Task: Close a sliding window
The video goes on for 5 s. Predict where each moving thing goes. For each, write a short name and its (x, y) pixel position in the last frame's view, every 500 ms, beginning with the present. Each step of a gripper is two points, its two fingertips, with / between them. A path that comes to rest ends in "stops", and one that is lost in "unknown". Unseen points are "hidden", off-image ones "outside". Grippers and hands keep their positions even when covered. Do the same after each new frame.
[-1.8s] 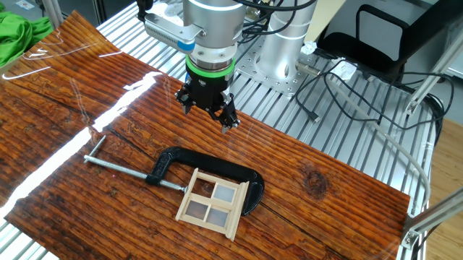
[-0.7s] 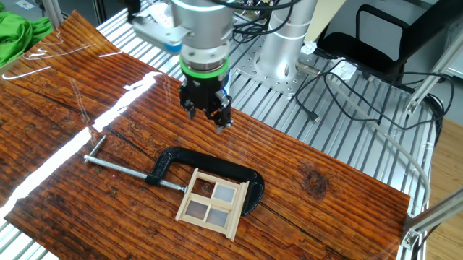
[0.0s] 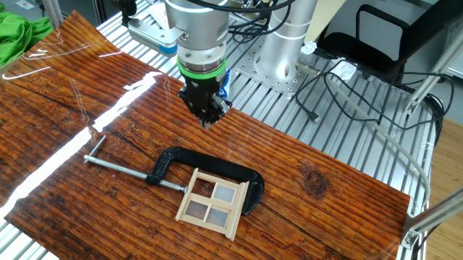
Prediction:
gripper: (207, 126)/(204, 125) (206, 126)/(206, 126) (206, 130)/(206, 130) (209, 136)/(209, 136) (212, 139)/(212, 139) (216, 147)/(216, 147) (221, 160)/(221, 160) (221, 172)/(221, 172) stops

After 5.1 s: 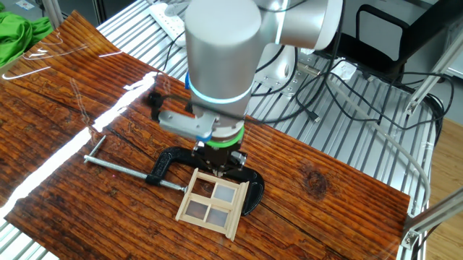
gripper: (220, 172)/(220, 172) (220, 173)/(220, 173) (220, 174)/(220, 174) (220, 174)/(220, 174) (221, 174)/(221, 174) (222, 184)/(222, 184) (223, 191)/(223, 191) (220, 196)/(220, 196) stops

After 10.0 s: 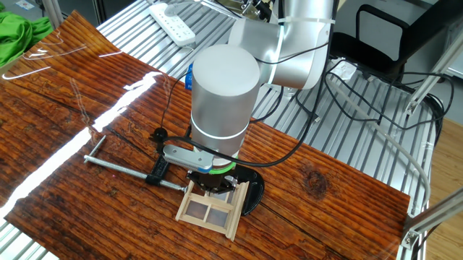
wood-framed sliding window pane: (218, 191) (217, 191) (216, 191) (214, 190) (213, 189) (210, 189) stops
gripper: (212, 193)/(212, 193) (210, 193)/(210, 193) (209, 192)/(209, 192) (207, 191)/(207, 191) (205, 191)/(205, 191) (203, 190)/(203, 190) stops

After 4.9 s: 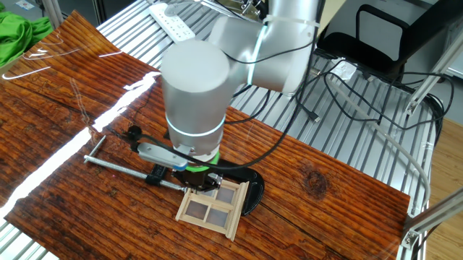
gripper: (199, 191)/(199, 191) (205, 190)/(205, 190) (212, 190)/(212, 190) (218, 190)/(218, 190) stops

